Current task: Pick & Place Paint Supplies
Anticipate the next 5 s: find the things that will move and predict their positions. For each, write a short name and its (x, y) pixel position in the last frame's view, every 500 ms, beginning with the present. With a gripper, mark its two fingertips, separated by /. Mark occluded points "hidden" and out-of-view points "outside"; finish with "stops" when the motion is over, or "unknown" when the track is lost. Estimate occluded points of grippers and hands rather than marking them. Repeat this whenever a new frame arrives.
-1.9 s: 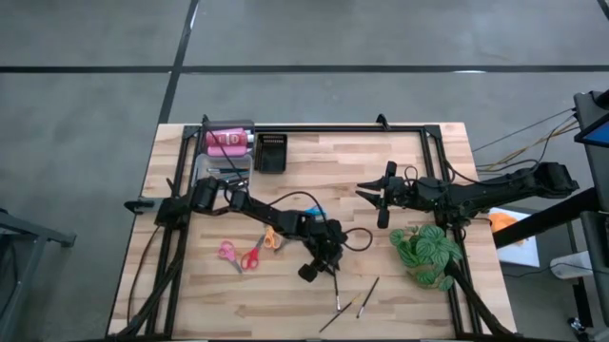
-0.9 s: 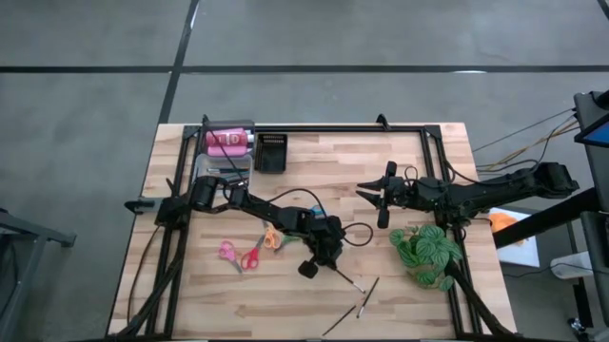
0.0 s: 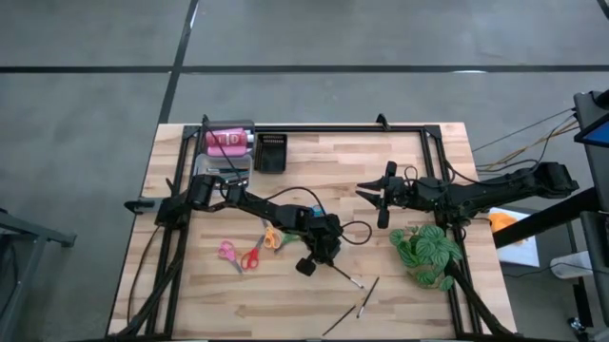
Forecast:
black paintbrush with pale bristles: (344, 275) (344, 270) (332, 260) (318, 249) (307, 242) stops
robot's left gripper: (332, 264)/(332, 264) (332, 262)/(332, 262) (323, 256)/(323, 256) (304, 245)/(304, 245) (289, 241)/(289, 241) (294, 242)/(294, 242) (292, 240)/(292, 241) (291, 239)/(292, 245) (309, 232)/(309, 238) (322, 237)/(321, 243) (316, 236)/(316, 242)

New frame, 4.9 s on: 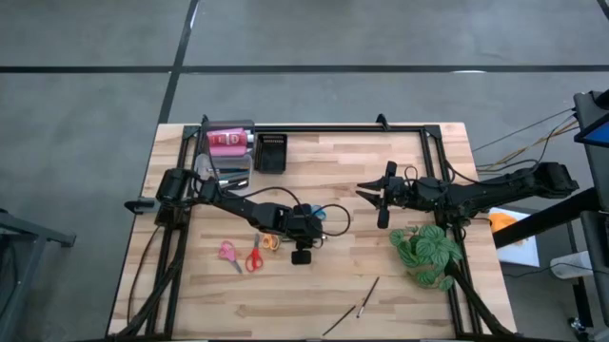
black paintbrush with pale bristles: (305, 237) (305, 237) (305, 237) (305, 237) (307, 234) (302, 225) (269, 199) hidden hidden hidden hidden
robot's left gripper: (316, 236)/(316, 242) (313, 234)/(313, 240) (312, 234)/(312, 240) (312, 236)/(312, 237) (314, 236)/(314, 236) (314, 231)/(314, 232) (276, 200)/(276, 201) (241, 178)/(241, 178) (230, 176)/(230, 177) (232, 177)/(232, 178) (232, 177)/(233, 182)

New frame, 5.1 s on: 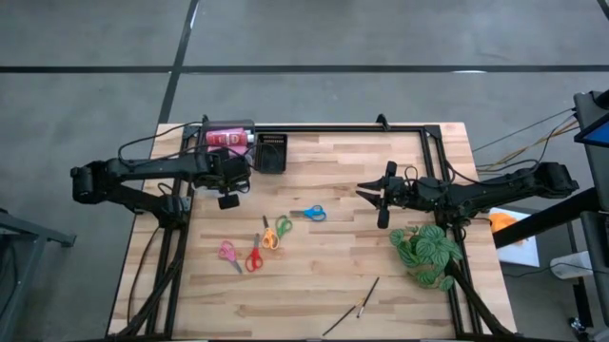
robot's left gripper: (232, 177)/(233, 182) (247, 170)/(249, 176) (271, 175)/(272, 181) (259, 199)/(259, 206) stops
robot's right gripper: (356, 191)/(357, 186) (356, 191)/(357, 186) (356, 191)/(357, 186) (356, 191)/(357, 186) (356, 191)/(357, 186) (356, 191)/(357, 186) (356, 191)/(357, 186) (355, 208)/(354, 202) (346, 250)/(344, 244) (342, 281)/(340, 276) (341, 300)/(340, 295)

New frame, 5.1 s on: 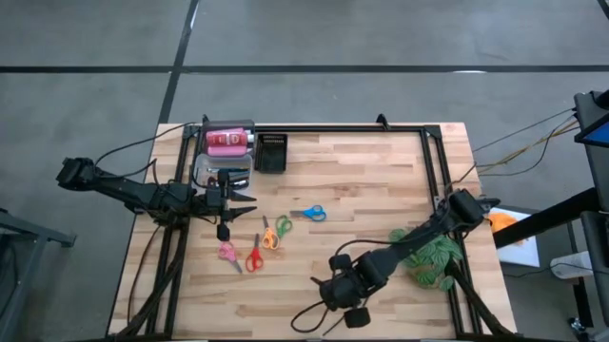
black paintbrush with orange tip: (343, 316) (343, 316) (343, 316) (343, 316) (343, 316) (342, 315) (341, 313) (340, 311) (338, 310) (331, 307) (315, 282)
robot's right gripper: (341, 301)/(340, 296) (340, 304)/(339, 298) (341, 309)/(340, 303) (346, 319)/(344, 313) (346, 318)/(345, 313) (351, 318)/(349, 312) (351, 310)/(350, 304) (349, 306)/(349, 306) (348, 306)/(348, 306) (341, 308)/(341, 308) (315, 284)/(315, 284)

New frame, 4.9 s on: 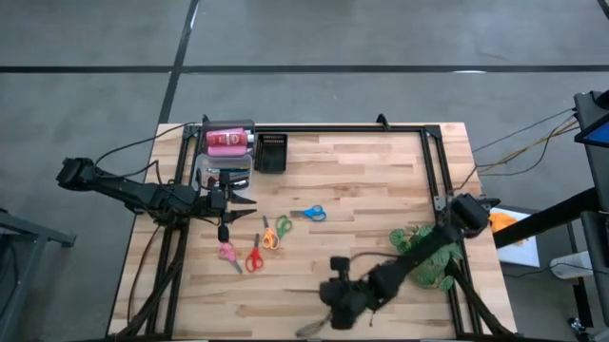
black paintbrush with orange tip: (320, 292) (294, 243) (285, 210) (284, 197) (290, 196) (296, 196) stops
robot's right gripper: (322, 291)/(322, 291) (289, 246)/(289, 246) (287, 208)/(287, 208) (293, 197)/(293, 197) (296, 196)/(296, 196) (306, 198)/(306, 197) (306, 199)/(306, 199) (309, 200)/(309, 200) (308, 200)/(308, 199) (307, 203)/(308, 196) (304, 198)/(305, 191)

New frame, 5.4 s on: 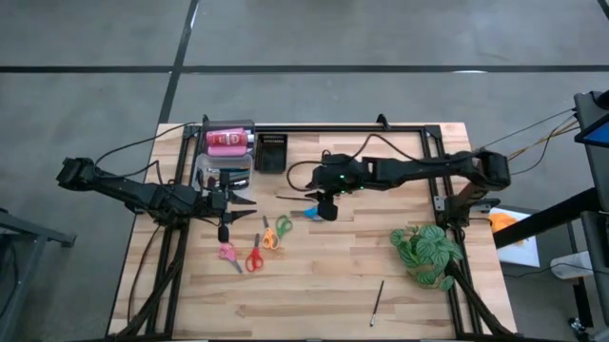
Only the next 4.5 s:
robot's left gripper: (257, 204)/(257, 211) (257, 205)/(257, 212) (257, 205)/(257, 212) (257, 205)/(257, 212) (256, 206)/(256, 213) (259, 197)/(260, 204) (276, 192)/(277, 199) (291, 193)/(292, 199) (294, 190)/(294, 202) (297, 193)/(296, 204)
robot's right gripper: (306, 195)/(306, 188) (329, 203)/(328, 195) (359, 208)/(358, 201) (373, 208)/(371, 200) (370, 210)/(368, 202) (367, 212)/(365, 204) (364, 213)/(363, 206) (362, 215)/(360, 208) stops

